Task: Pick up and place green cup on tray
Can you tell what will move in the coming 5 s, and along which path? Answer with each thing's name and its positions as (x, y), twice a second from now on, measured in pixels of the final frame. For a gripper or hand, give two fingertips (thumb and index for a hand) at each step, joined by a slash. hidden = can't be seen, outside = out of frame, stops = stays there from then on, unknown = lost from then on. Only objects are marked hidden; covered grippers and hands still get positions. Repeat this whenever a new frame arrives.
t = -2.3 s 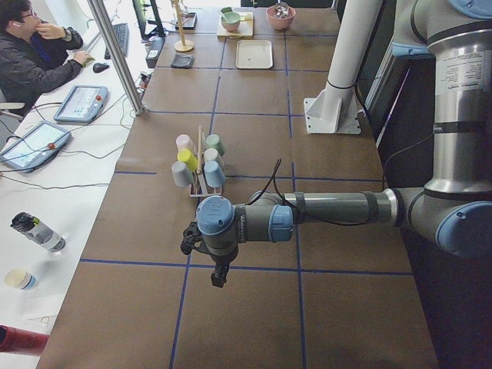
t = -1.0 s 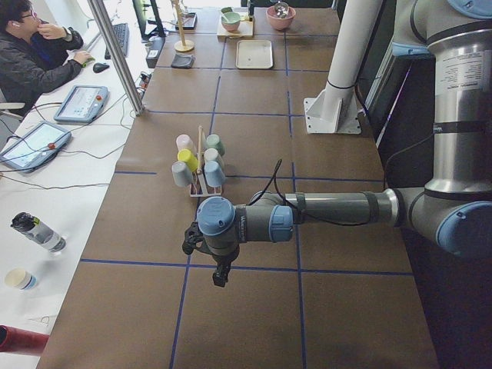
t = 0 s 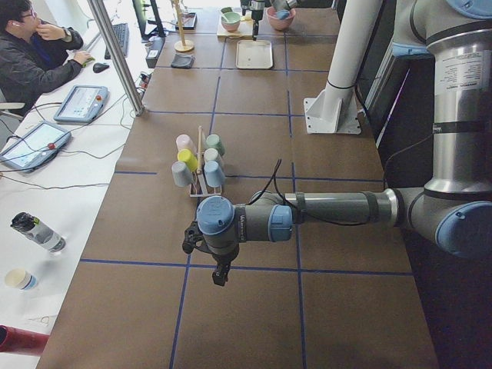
cream rectangular tray: (254, 55) (255, 55) (256, 55) (257, 55) (252, 56) (248, 57) (243, 65) (238, 85) (237, 101) (242, 108) (247, 114)
robot's right gripper: (256, 40)/(255, 36) (256, 42)/(256, 39) (256, 43)/(256, 41) (257, 43)/(257, 42) (256, 42)/(256, 42) (253, 42)/(253, 42) (241, 47)/(241, 47) (234, 65)/(234, 64) (241, 85)/(241, 85) (247, 93)/(247, 93) (248, 94)/(248, 94)

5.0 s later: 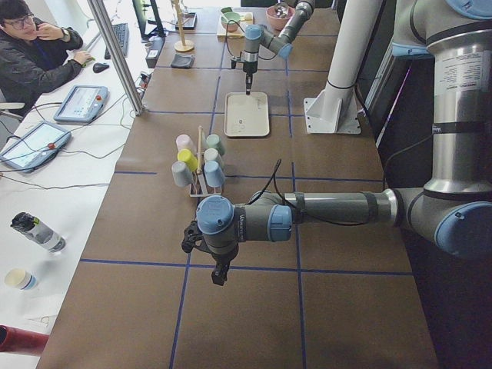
robot's left gripper: (224, 278)/(233, 251) (224, 278)/(233, 251) (224, 278)/(234, 251) (224, 278)/(234, 251) (224, 278)/(234, 251) (223, 277)/(233, 250) (224, 273)/(232, 246) (220, 261)/(227, 234) (203, 251)/(214, 225) (183, 230)/(199, 207) (168, 191)/(190, 177)
robot's right gripper: (248, 94)/(248, 94) (249, 92)/(249, 92) (250, 92)/(250, 91) (251, 94)/(251, 92) (249, 87)/(250, 80) (237, 60)/(236, 51) (232, 28)/(229, 20) (245, 5)/outside outside stops

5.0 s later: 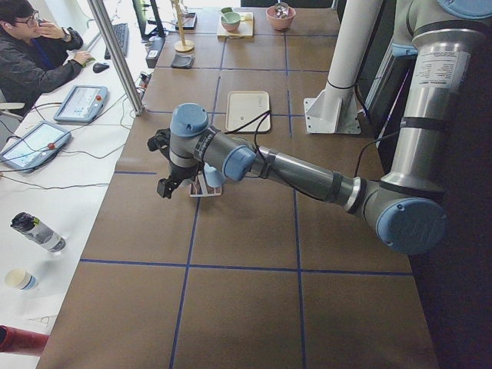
robot's left gripper: (169, 196)/(191, 180) (169, 159)/(193, 151) (191, 134)/(213, 129) (203, 127)/(225, 128) (205, 126)/(226, 134) (210, 127)/(230, 136) (211, 128)/(230, 137) (210, 131)/(228, 140) (208, 137)/(226, 145) (206, 142)/(223, 151) (206, 146)/(223, 154)

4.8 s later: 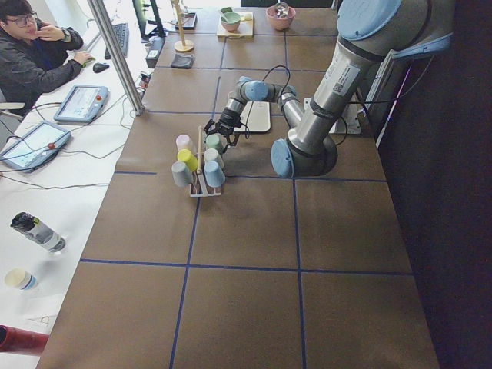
green cup: (215, 145) (215, 145) (214, 144) (214, 142) (213, 140) (213, 130) (214, 117) (214, 105) (220, 104) (225, 103) (230, 95)
robot's left gripper: (206, 144)/(223, 153) (206, 147)/(223, 156) (206, 150)/(222, 158) (207, 151)/(220, 157) (207, 147)/(218, 153) (207, 137)/(219, 143) (205, 120)/(217, 127) (206, 106)/(219, 114) (211, 108)/(224, 113) (217, 101)/(229, 103) (220, 89)/(231, 86)

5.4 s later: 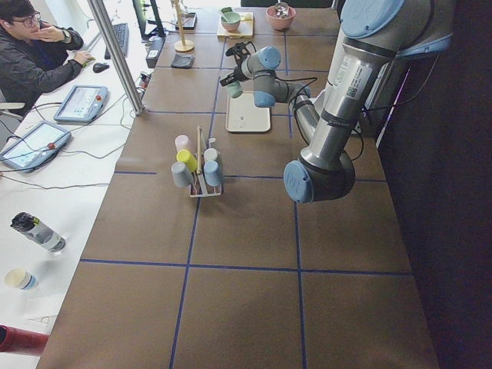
green cup: (234, 88) (233, 88) (233, 87) (233, 89) (234, 93) (234, 97) (235, 102) (235, 106) stops
hand on the left: (44, 25)/(38, 29) (48, 38)/(43, 44) (53, 52)/(48, 59) (56, 59)/(51, 67) stops
hand on the right: (85, 54)/(92, 58) (84, 53)/(92, 58) (83, 53)/(92, 58) (80, 53)/(92, 57) (74, 52)/(92, 57) (69, 52)/(91, 56) stops
robot's left gripper: (222, 84)/(232, 78) (220, 80)/(229, 72) (224, 79)/(232, 70) (226, 91)/(233, 82) (227, 94)/(234, 86) (227, 97)/(233, 89) (228, 103)/(235, 94) (229, 109)/(239, 98) (233, 101)/(244, 91) (228, 92)/(241, 81) (217, 96)/(231, 86)

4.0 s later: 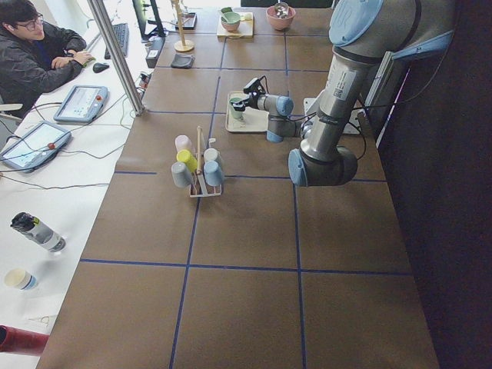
robot's left gripper: (232, 103)/(244, 92) (229, 92)/(241, 81) (218, 96)/(231, 86) (215, 94)/(229, 84) (210, 103)/(225, 95) (193, 128)/(212, 120) (177, 175)/(193, 159) (171, 234)/(185, 209) (199, 274)/(207, 244) (207, 282)/(215, 252) (212, 283)/(219, 253)

